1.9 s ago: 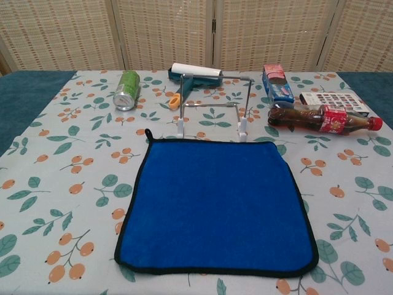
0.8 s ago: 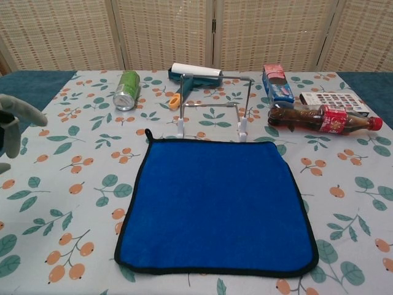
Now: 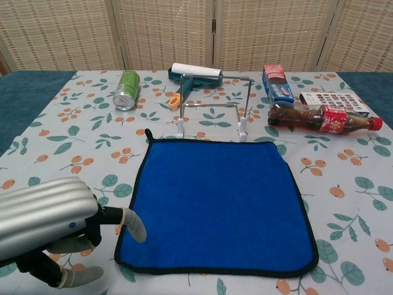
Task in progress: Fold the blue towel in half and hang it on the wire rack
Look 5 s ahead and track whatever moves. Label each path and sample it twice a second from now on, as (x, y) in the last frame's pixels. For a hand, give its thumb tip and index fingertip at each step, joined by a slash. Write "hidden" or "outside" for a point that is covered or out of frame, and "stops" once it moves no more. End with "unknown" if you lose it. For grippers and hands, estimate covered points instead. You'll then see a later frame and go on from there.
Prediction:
left robot hand: (102, 271)/(142, 240) (122, 272)/(156, 246) (126, 269)/(158, 243) (132, 264)/(157, 243) (137, 255)/(144, 250) (139, 248)/(143, 245) (139, 236)/(143, 232) (138, 236)/(141, 232) (136, 236)/(139, 232) stops
right robot hand: outside outside outside outside outside outside (392, 215)/(376, 184) (348, 251)/(325, 220) (317, 271)/(291, 241) (311, 273)/(287, 244) (302, 270)/(282, 244)

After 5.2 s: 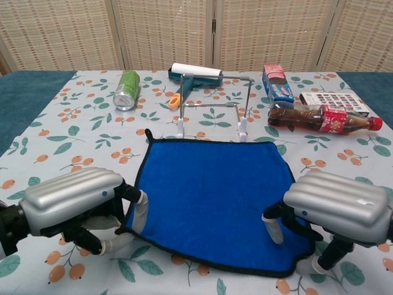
blue towel with grey back: (218, 203) (217, 201) (217, 199) (215, 196) (214, 190) (214, 184) (216, 178) (217, 173) (218, 169) (217, 166) (216, 163)
left robot hand: (134, 235)/(137, 232) (132, 234)/(135, 230) (130, 232)/(133, 228) (127, 227)/(131, 223) (125, 216)/(129, 212) (132, 193)/(136, 189) (144, 166)/(147, 162) (149, 151)/(152, 146) (152, 144)/(154, 139) (153, 139)/(156, 133) (152, 135)/(157, 128)
right robot hand: (297, 266)/(279, 242) (292, 259)/(285, 244) (293, 257)/(294, 247) (293, 252)/(300, 244) (291, 235)/(301, 229) (291, 202)/(302, 197) (286, 169)/(297, 165) (282, 155)/(292, 151) (279, 147)/(289, 144) (278, 145)/(288, 142) (278, 145)/(287, 142)

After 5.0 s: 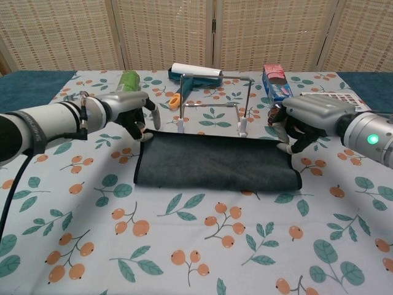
left robot hand: (152, 135)/(157, 128) (144, 141)/(155, 95) (139, 140)/(152, 90) (152, 128)/(151, 83) (109, 121)/(116, 66) (37, 114)/(41, 50) outside outside outside outside outside
right robot hand: (278, 145)/(287, 142) (285, 152)/(262, 104) (300, 147)/(275, 95) (303, 146)/(277, 95) (314, 144)/(288, 99) (332, 151)/(300, 118) (322, 162)/(289, 135) (306, 168)/(273, 147) (293, 170)/(262, 155) (286, 167)/(265, 158) (281, 160)/(269, 151)

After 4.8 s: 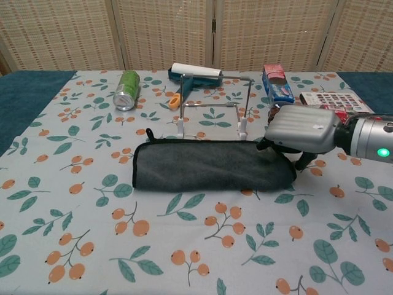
blue towel with grey back: (212, 165) (212, 163) (214, 136) (248, 77) (215, 69) (209, 67) (209, 68) (209, 76) (208, 93) (208, 102) (208, 102)
right robot hand: (282, 166)/(270, 159) (279, 152)/(268, 140) (278, 90)/(261, 76) outside outside (226, 2)/(215, 0) (226, 7)/(215, 0) (225, 22)/(211, 5) (227, 26)/(211, 3) (271, 18)/(253, 0) (313, 10)/(295, 0)

